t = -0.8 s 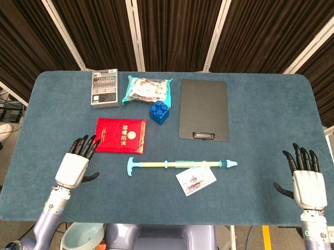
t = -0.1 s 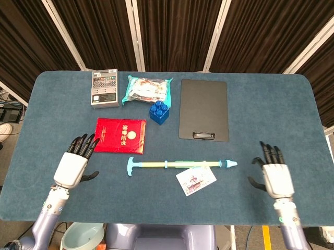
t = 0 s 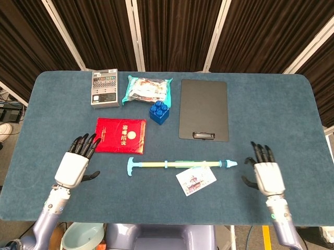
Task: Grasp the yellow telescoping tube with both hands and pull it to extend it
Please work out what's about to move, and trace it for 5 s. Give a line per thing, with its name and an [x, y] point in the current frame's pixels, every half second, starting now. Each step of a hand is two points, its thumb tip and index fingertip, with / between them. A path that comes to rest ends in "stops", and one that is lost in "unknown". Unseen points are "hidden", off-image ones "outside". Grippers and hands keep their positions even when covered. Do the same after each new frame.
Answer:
yellow telescoping tube: [181, 165] [181, 165] [181, 165] [181, 163] [182, 162] [183, 161] [183, 162] [182, 162] [182, 162] [184, 161] [188, 160]
left robot hand: [100, 172]/[101, 139] [102, 171]/[103, 139] [101, 169]/[102, 136] [101, 169]/[101, 135] [101, 169]/[102, 136] [103, 169]/[104, 136] [104, 169]/[107, 136] [122, 169]/[124, 144] [147, 170]/[150, 151] [155, 167]/[158, 152] [152, 163]/[155, 153]
right robot hand: [242, 177]/[245, 162] [230, 174]/[231, 158] [221, 171]/[222, 158] [218, 171]/[219, 157] [216, 171]/[218, 157] [216, 171]/[218, 158] [216, 171]/[218, 158] [215, 171]/[218, 158] [215, 171]/[218, 158] [218, 170]/[221, 158] [225, 167]/[228, 157]

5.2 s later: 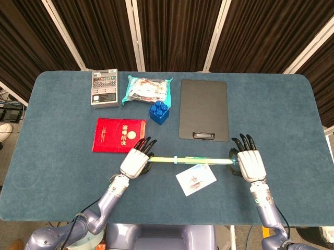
yellow telescoping tube: [189, 160] [191, 158] [192, 156] [194, 152] [195, 150] [196, 149] [201, 148] [206, 148] [207, 148] [201, 148] [193, 154]
left robot hand: [151, 162]/[153, 154] [150, 161]/[152, 153] [148, 159]/[149, 151] [143, 156]/[144, 149] [138, 154]/[138, 146] [132, 155]/[133, 147] [131, 157]/[131, 149] [133, 159]/[134, 150] [135, 159]/[136, 148] [137, 158]/[141, 132] [134, 156]/[135, 127]
right robot hand: [228, 166]/[231, 156] [231, 162]/[234, 153] [235, 159]/[239, 150] [241, 156]/[245, 146] [248, 152]/[253, 143] [254, 149]/[260, 140] [262, 145]/[268, 136] [268, 144]/[274, 135] [270, 145]/[275, 137] [261, 156]/[266, 148] [251, 165]/[255, 156]

